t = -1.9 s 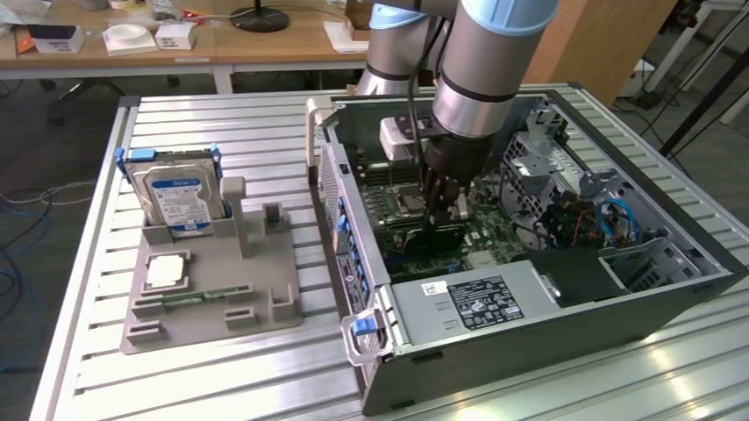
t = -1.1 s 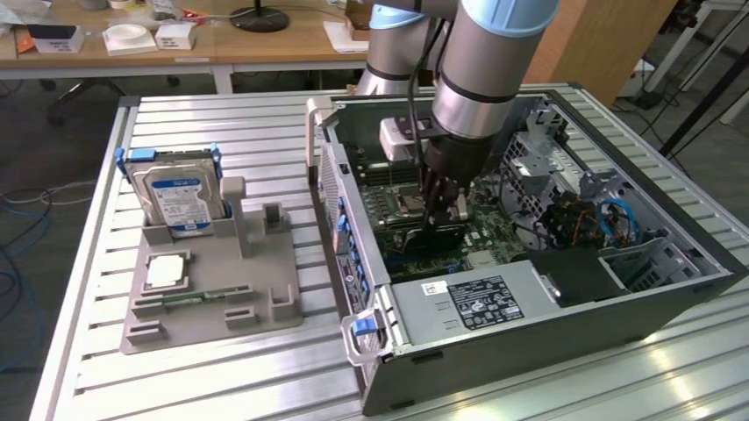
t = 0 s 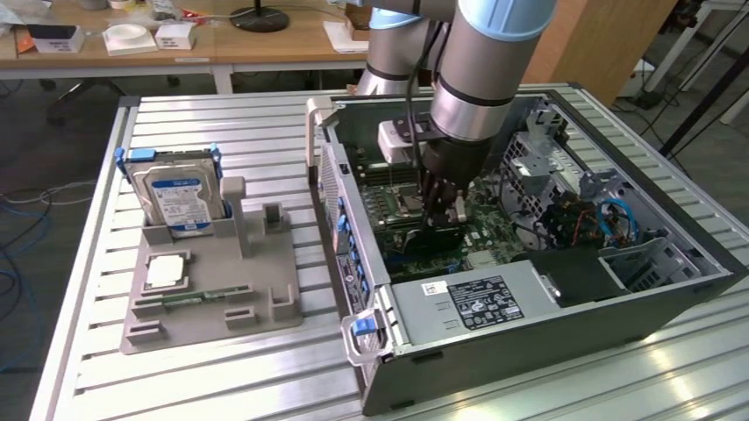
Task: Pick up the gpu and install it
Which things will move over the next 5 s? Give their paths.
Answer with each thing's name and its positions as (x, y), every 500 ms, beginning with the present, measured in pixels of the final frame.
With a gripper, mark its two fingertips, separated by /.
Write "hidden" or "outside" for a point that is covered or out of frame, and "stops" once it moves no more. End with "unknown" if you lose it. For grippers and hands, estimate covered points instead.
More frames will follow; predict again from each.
gripper: (427, 230)/(427, 231) (425, 231)/(425, 231) (425, 231)/(425, 231) (424, 232)/(424, 232) (424, 232)/(424, 232) (424, 231)/(424, 232) (424, 231)/(424, 231) (424, 230)/(424, 230) (425, 225)/(425, 225) (422, 222)/(422, 222) (412, 221)/(412, 221)

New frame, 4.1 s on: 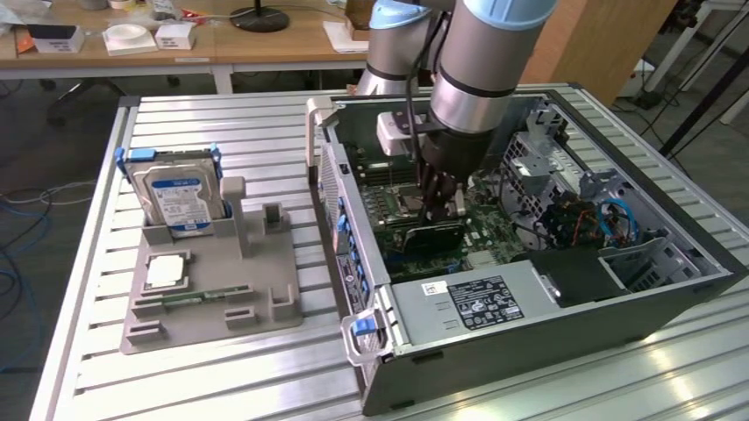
gripper: (425, 224)/(426, 224) (420, 222)/(420, 222) (410, 221)/(410, 221) (394, 222)/(394, 223) (389, 222)/(389, 222) (387, 218)/(387, 218) (380, 218)/(381, 219) (375, 219)/(375, 220) stops

